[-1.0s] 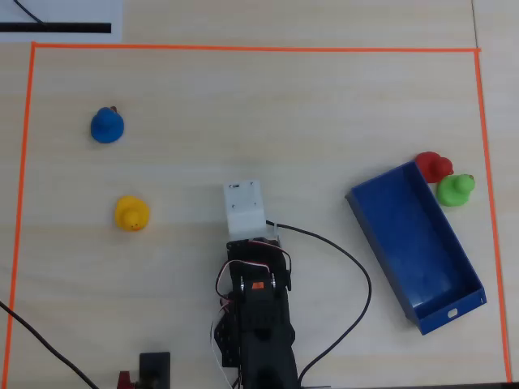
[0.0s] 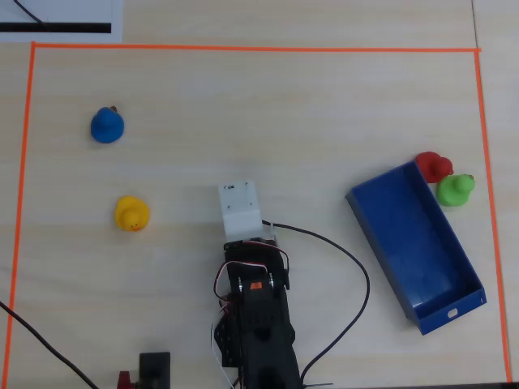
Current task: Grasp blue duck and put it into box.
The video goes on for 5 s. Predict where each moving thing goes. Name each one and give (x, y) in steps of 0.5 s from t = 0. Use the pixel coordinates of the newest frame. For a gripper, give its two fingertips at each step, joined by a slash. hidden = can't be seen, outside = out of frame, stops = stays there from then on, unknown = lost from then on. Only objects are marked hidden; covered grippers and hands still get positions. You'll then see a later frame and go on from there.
blue rubber duck: (107, 125) (107, 125) (107, 125) (107, 125) (107, 125) (107, 125) (107, 125) (107, 125) (107, 125) (127, 116) (153, 104)
gripper: (249, 243)/(246, 243) (249, 243)/(246, 243) (249, 243)/(246, 243) (249, 243)/(246, 244) (250, 243)/(245, 244) (227, 220)/(227, 220) (152, 140)/(122, 149) (137, 114)/(102, 123) (115, 112)/(80, 121) (118, 122)/(86, 131) (131, 111)/(122, 113)

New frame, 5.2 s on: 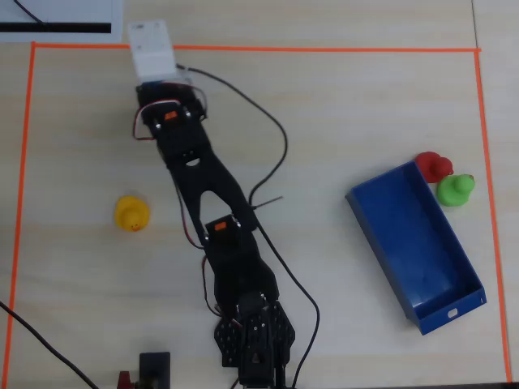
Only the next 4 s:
blue rubber duck: (163, 100) (411, 135) hidden hidden hidden (431, 267) stops
gripper: (160, 90)/(151, 90) (413, 129)/(407, 125) (455, 255)/(451, 250) (436, 270)/(433, 265) (448, 268)/(432, 245) (383, 124)/(383, 124) (248, 212)/(248, 212) (251, 245)/(251, 245) (251, 244)/(251, 244)

